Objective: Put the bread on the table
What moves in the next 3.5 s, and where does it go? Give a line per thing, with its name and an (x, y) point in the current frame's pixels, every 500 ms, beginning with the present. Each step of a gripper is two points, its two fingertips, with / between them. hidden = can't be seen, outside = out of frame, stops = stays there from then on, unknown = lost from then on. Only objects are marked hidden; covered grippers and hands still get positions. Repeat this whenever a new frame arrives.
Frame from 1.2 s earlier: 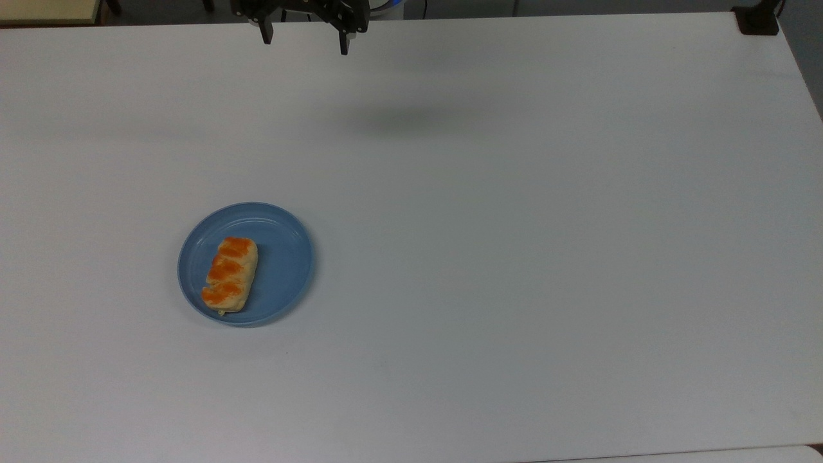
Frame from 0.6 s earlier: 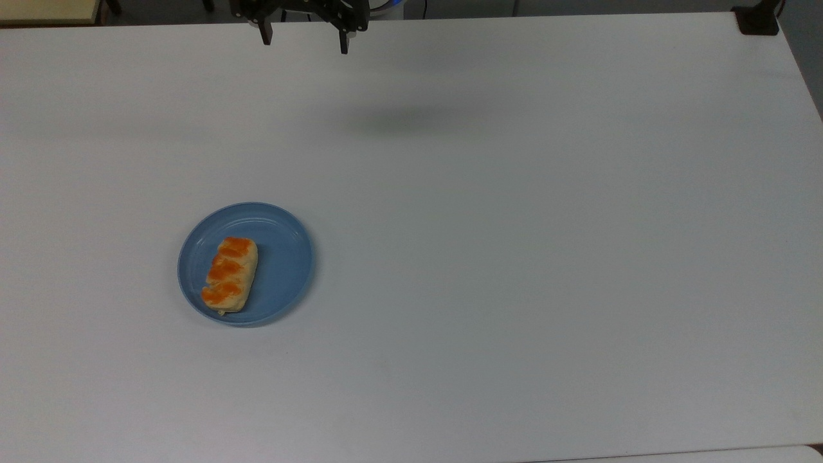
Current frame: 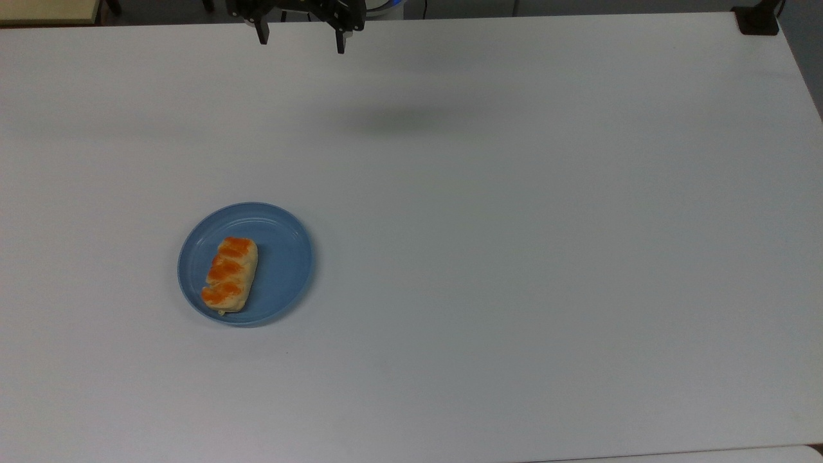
golden bread roll: (230, 275) (230, 275) (230, 275) (230, 275) (228, 280) (263, 277) (367, 263) (433, 260)
gripper: (269, 40)/(339, 48) (268, 49)/(339, 57) (227, 177)/(290, 194) (185, 246)/(239, 269) (198, 271)/(242, 289) (230, 281)/(238, 284) (392, 263)/(400, 265) (407, 259)/(440, 267)

